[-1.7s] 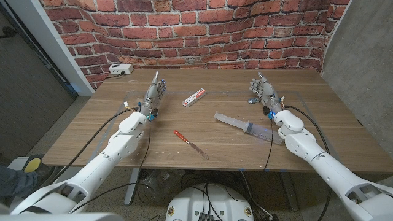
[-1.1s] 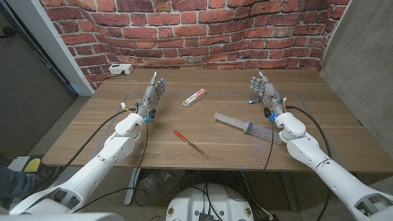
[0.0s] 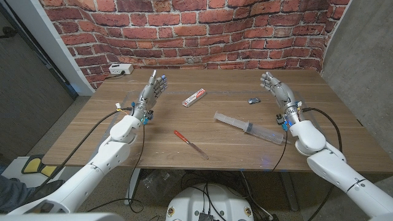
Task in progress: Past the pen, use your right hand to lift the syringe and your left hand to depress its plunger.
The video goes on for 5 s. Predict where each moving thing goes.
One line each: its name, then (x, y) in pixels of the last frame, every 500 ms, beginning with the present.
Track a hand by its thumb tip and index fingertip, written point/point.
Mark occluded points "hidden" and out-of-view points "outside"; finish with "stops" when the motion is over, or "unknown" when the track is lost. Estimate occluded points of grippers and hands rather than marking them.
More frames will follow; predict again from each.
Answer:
left robot hand: (155, 71)/(164, 77) (157, 71)/(166, 77) (159, 71)/(168, 78) (161, 72)/(171, 79) stops
right robot hand: (267, 73)/(263, 76) (266, 79)/(264, 79) (265, 84)/(265, 82) (264, 90)/(266, 85) (264, 95)/(270, 86) (264, 101)/(274, 88) (262, 106)/(274, 90) (259, 110)/(272, 93) (257, 116)/(268, 100) (255, 120)/(265, 105) (255, 124)/(262, 109)

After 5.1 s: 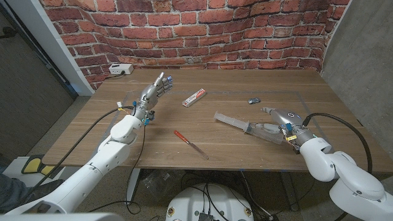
right robot hand: (255, 125)/(262, 109) (255, 128)/(262, 113) (254, 130)/(262, 117) (254, 133)/(262, 121) (255, 135)/(262, 124) (256, 136)/(262, 125) (256, 137)/(262, 125) (256, 136)/(260, 125) (255, 136)/(259, 125) (255, 135)/(259, 124) (255, 133)/(260, 121)

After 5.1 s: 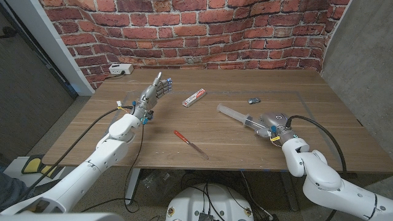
large clear plastic syringe: (250, 122) (248, 116) (246, 109) (244, 101) (241, 97) (239, 94) (236, 91) (233, 90) (230, 89) (228, 88) (227, 88)
left robot hand: (160, 72)/(170, 80) (160, 71)/(170, 79) (160, 70)/(170, 78) (163, 66)/(171, 73) (169, 60)/(176, 66) (175, 55)/(181, 60) (184, 52)/(190, 56) (192, 50)/(198, 52) (198, 48)/(205, 51) (202, 47)/(208, 50) (203, 47)/(209, 50)
right robot hand: (255, 132)/(260, 120) (253, 127)/(258, 115) (249, 120)/(255, 109) (247, 113)/(253, 103) (244, 109)/(251, 99) (241, 106)/(248, 96) (239, 103)/(245, 93) (236, 101)/(243, 91) (233, 100)/(239, 89) (230, 99)/(237, 88) (228, 99)/(234, 88)

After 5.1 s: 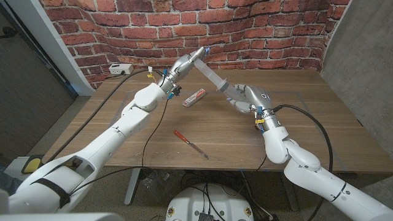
large clear plastic syringe: (227, 88) (228, 88) (229, 88) (231, 88) (232, 88) (233, 89) (234, 89) (236, 90) stops
left robot hand: (203, 47)/(209, 50) (206, 50)/(211, 52) (210, 53)/(215, 55) (215, 56)/(219, 57) (220, 59)/(224, 61) (222, 61)/(226, 62) (226, 62)/(229, 64) (229, 65)/(233, 66) (232, 67)/(237, 68) stops

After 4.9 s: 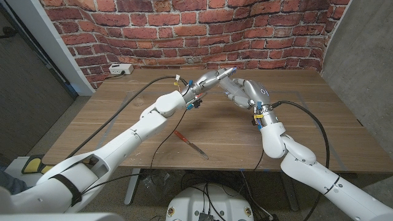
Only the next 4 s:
large clear plastic syringe: (238, 92) (238, 91) (238, 91) (238, 91) (239, 92) (242, 92) (246, 91) (253, 89) (259, 88)
left robot hand: (233, 68)/(236, 69) (230, 68)/(234, 69) (225, 65)/(229, 67) (219, 63)/(223, 65) (212, 61)/(217, 63) (204, 61)/(209, 64) (196, 61)/(202, 64) (190, 62)/(196, 64) (186, 62)/(192, 64)
right robot hand: (225, 93)/(232, 82) (226, 93)/(233, 82) (227, 93)/(233, 82) (227, 93)/(234, 82) (229, 94)/(236, 83) (232, 94)/(239, 83) (236, 92)/(244, 81) (243, 90)/(251, 79) (249, 88)/(257, 78)

